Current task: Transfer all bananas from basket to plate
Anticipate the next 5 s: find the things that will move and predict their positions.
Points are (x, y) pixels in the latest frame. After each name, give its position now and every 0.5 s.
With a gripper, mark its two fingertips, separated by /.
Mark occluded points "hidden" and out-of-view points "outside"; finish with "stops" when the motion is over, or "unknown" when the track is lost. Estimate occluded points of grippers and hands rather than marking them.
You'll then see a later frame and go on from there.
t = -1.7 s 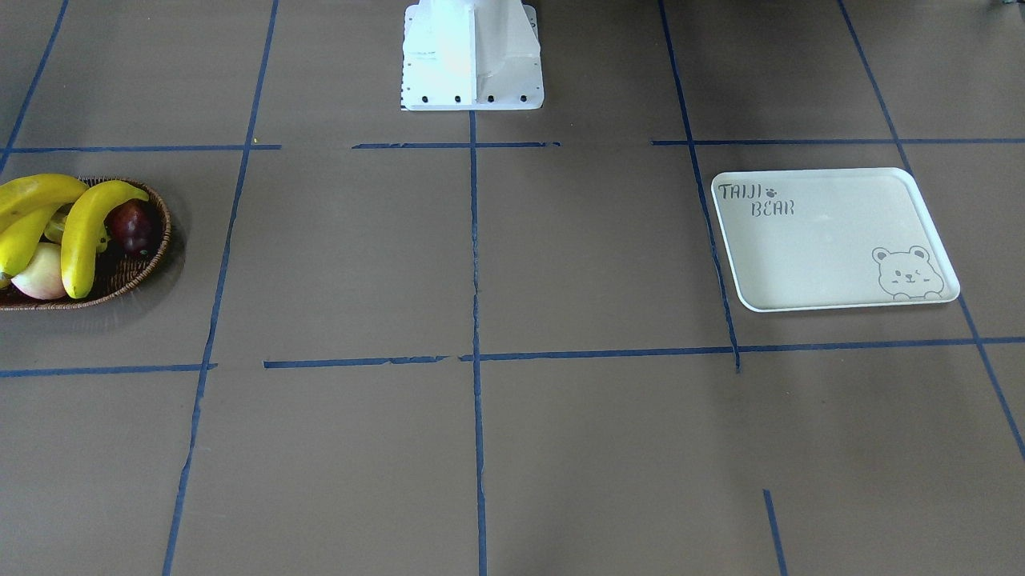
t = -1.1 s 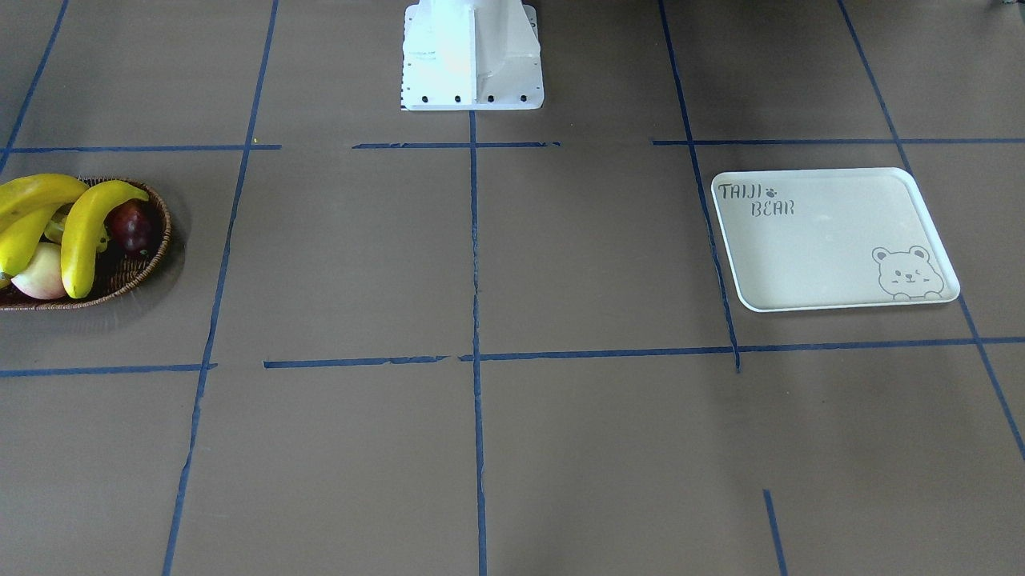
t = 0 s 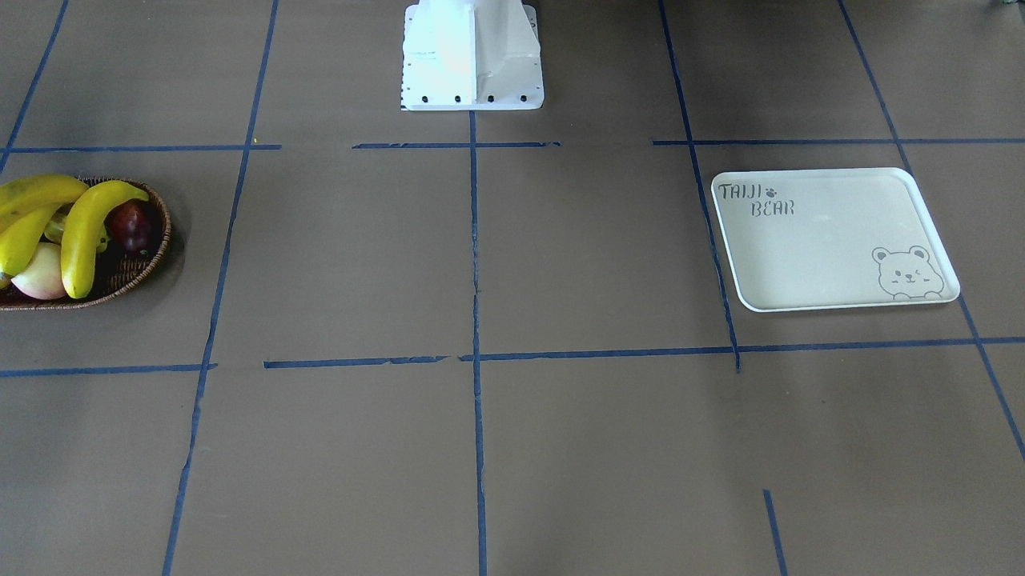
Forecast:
yellow banana: (29, 194) (29, 194) (29, 194) (29, 194) (28, 184) (28, 170) (35, 175) (156, 203) (295, 216) (373, 211) (451, 207)
robot's left gripper: outside outside outside outside outside outside outside outside outside/(980, 240) (836, 286)/(780, 263) (694, 259)/(639, 243)
robot's right gripper: outside outside (42, 215)/(4, 184) (56, 213)/(19, 180) (49, 207)/(26, 187) (34, 180)/(17, 167) (63, 187)/(42, 179) (201, 203)/(178, 203) (361, 183)/(339, 190) (475, 186)/(455, 197) (511, 179)/(491, 191)

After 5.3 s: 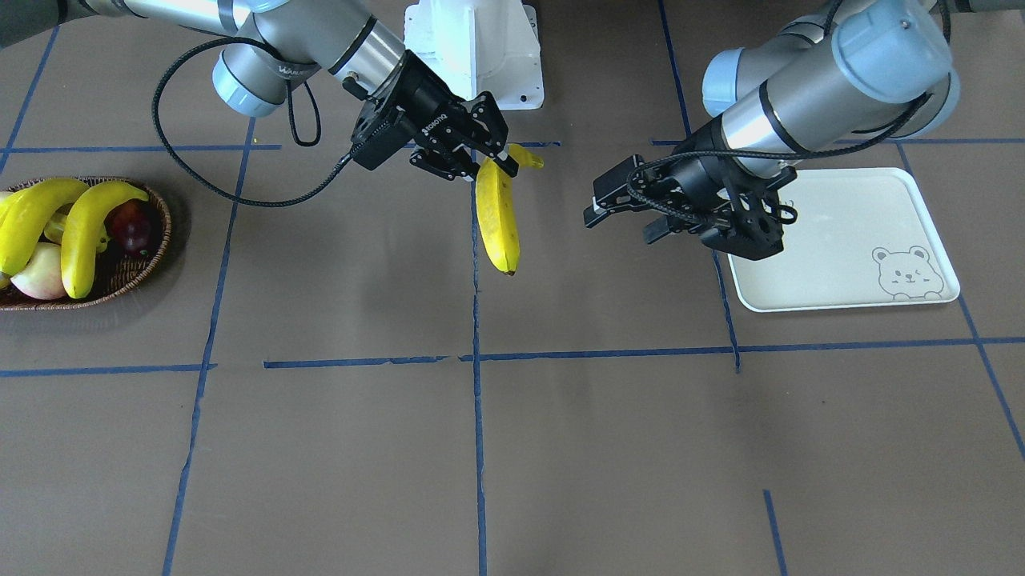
yellow banana: (498, 205) (507, 200) (516, 196) (521, 192) (531, 193) (616, 218) (702, 242) (781, 254) (847, 238) (892, 230) (902, 238)
robot's left gripper: (637, 237)/(582, 222) (569, 219)/(513, 208) (540, 215)/(486, 210) (522, 216)/(495, 214) (519, 213)/(499, 211) (530, 215)/(510, 214) (657, 272)/(641, 277) (799, 282)/(784, 288) (875, 251)/(861, 258) (899, 255)/(885, 261) (926, 268)/(910, 276)
robot's right gripper: (520, 172)/(499, 184) (533, 160)/(512, 173) (537, 156)/(517, 169) (538, 155)/(518, 168) (539, 155)/(514, 172) (541, 145)/(493, 177) (505, 167)/(454, 190) (423, 224)/(365, 230) (287, 272)/(220, 275) (229, 282)/(158, 288) (225, 282)/(154, 288)

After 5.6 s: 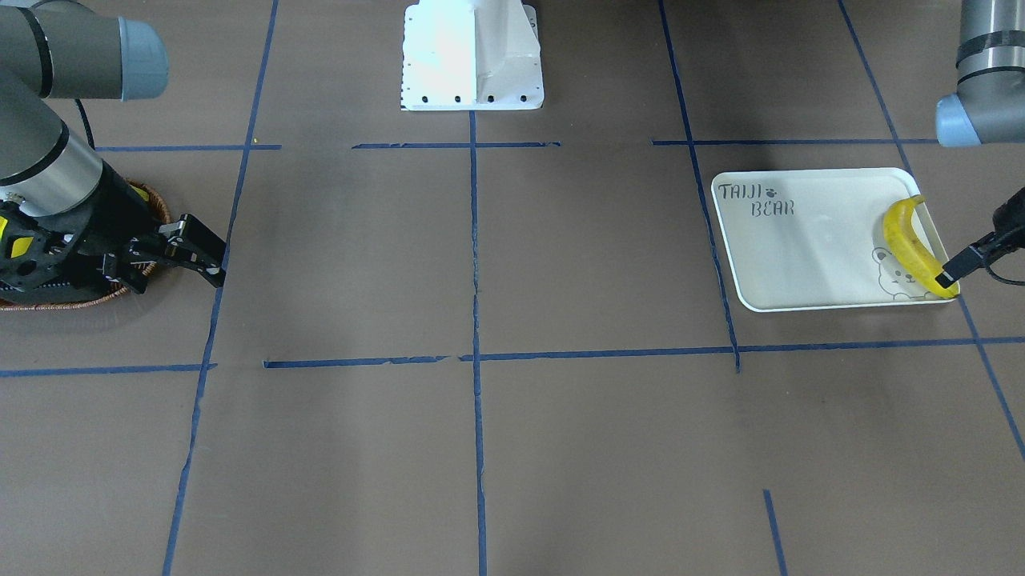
yellow banana: (88, 230) (88, 230) (88, 230) (88, 230) (88, 230) (88, 229) (88, 225) (91, 223) (202, 239) (313, 256) (387, 247)
robot's left gripper: (989, 263)/(949, 280) (982, 261)/(936, 265) (976, 263)/(929, 264) (977, 264)/(929, 264) (977, 264)/(929, 264) (977, 264)/(929, 264) (977, 264)/(929, 264) (977, 265)/(929, 265) (969, 273)/(919, 269) (876, 298)/(825, 289) (731, 284)/(682, 283)
robot's right gripper: (211, 283)/(139, 290) (104, 255)/(31, 263) (56, 213)/outside (100, 212)/(43, 199) (115, 216)/(61, 205) (117, 218)/(80, 210) (116, 214)/(91, 210) (112, 192)/(87, 189) (191, 222)/(165, 223) (336, 228)/(310, 233) (452, 218)/(430, 228)

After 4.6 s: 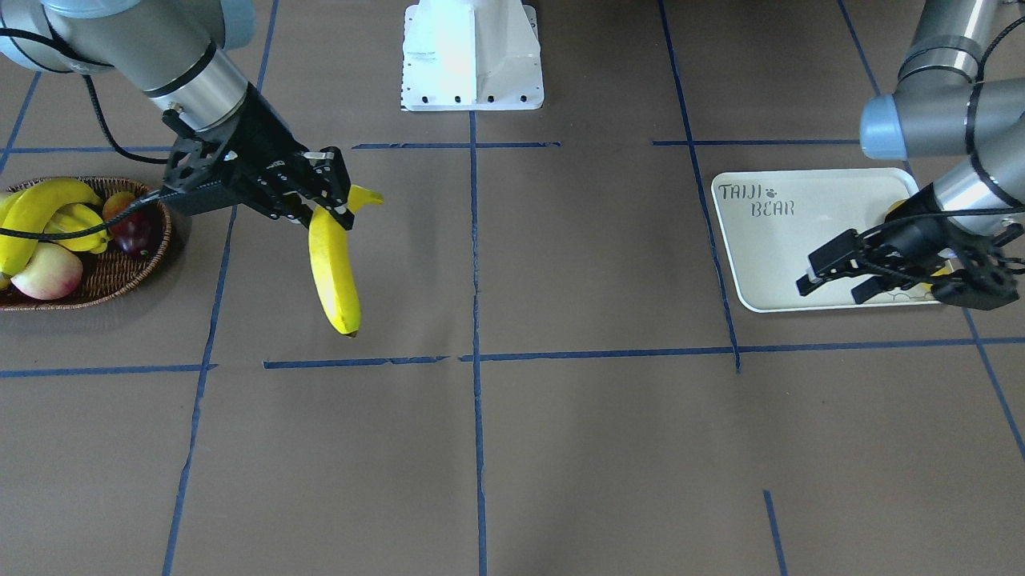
yellow banana: (335, 259) (400, 245) (466, 230) (503, 220) (508, 216) (509, 215) (510, 215) (552, 221) (685, 242) (811, 261) (842, 257)
robot's left gripper: (842, 300)/(791, 292) (706, 277)/(657, 277) (619, 251)/(573, 261) (546, 235)/(499, 246) (521, 229)/(474, 237) (511, 236)/(484, 242) (506, 237)/(488, 240) (541, 253)/(525, 258) (688, 302)/(677, 311) (818, 284)/(807, 294) (874, 262)/(862, 271)
robot's right gripper: (362, 225)/(337, 231) (469, 213)/(447, 223) (509, 193)/(488, 204) (517, 186)/(495, 198) (518, 183)/(497, 195) (519, 181)/(498, 194) (524, 176)/(490, 196) (516, 176)/(465, 204) (461, 231)/(403, 244) (394, 266)/(332, 270) (339, 269)/(270, 272)

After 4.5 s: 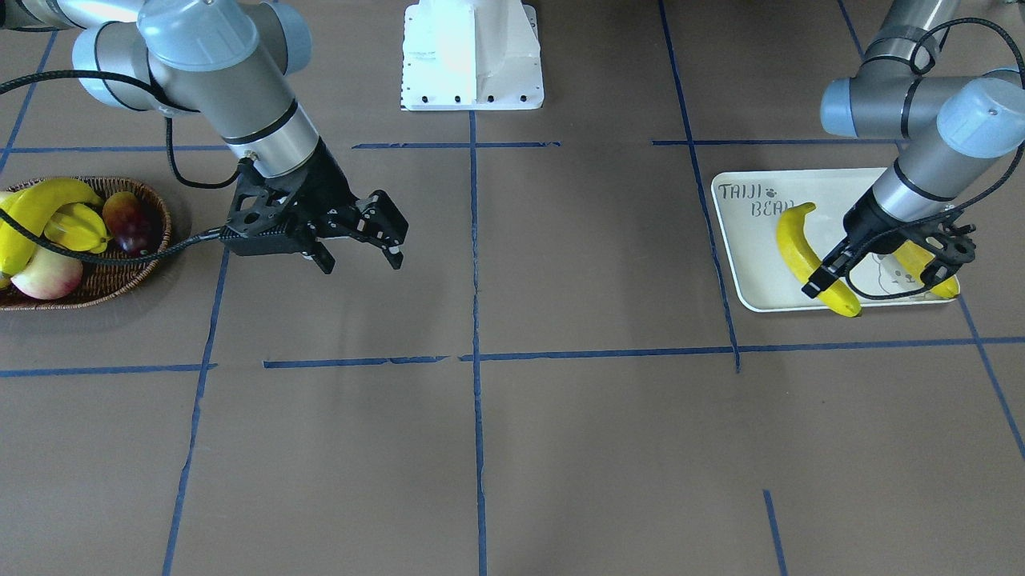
yellow banana: (809, 261) (840, 258) (871, 254) (888, 253) stops
robot's left gripper: (811, 288)/(800, 298) (871, 262)/(859, 271) (910, 266)/(895, 276) (935, 260)/(900, 283) (939, 263)/(905, 281) (902, 267)/(865, 278) (895, 265)/(856, 274) stops
robot's right gripper: (401, 265)/(338, 269) (341, 269)/(272, 272) (335, 268)/(265, 272) (334, 268)/(264, 272) (294, 271)/(221, 273) (186, 236)/(110, 239) (81, 190)/(5, 185) (48, 199)/outside (49, 209)/outside (61, 203)/(5, 185) (71, 200)/(20, 185)

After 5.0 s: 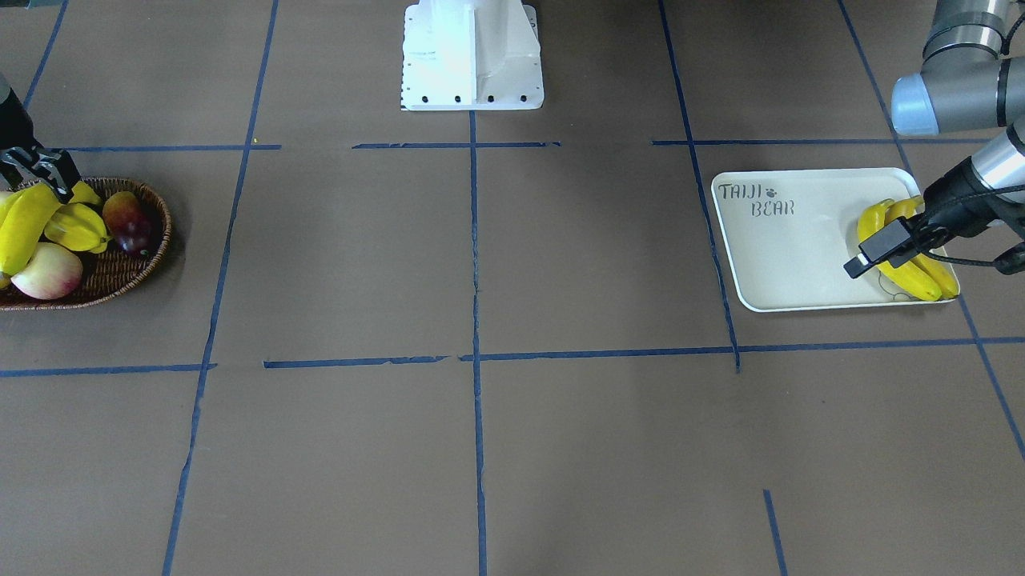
yellow banana: (35, 216) (35, 216) (35, 214) (35, 206) (47, 203) (111, 212) (273, 233) (401, 240) (488, 237) (504, 229) (520, 220)
robot's left gripper: (888, 266)/(849, 274) (887, 266)/(849, 276) (887, 267)/(848, 276) (888, 267)/(848, 276) (886, 268)/(847, 277) (865, 274)/(824, 280) (799, 281)/(753, 281) (709, 270)/(662, 272) (619, 246)/(570, 249) (565, 242)/(513, 245) (540, 239)/(488, 241)
robot's right gripper: (71, 200)/(21, 185) (73, 200)/(33, 188) (71, 201)/(37, 191) (70, 200)/(42, 191) (74, 175)/(43, 166) (163, 210)/(132, 206) (329, 217)/(300, 219) (442, 210)/(418, 218) (508, 205)/(484, 215) (531, 190)/(507, 202) (538, 184)/(514, 196)

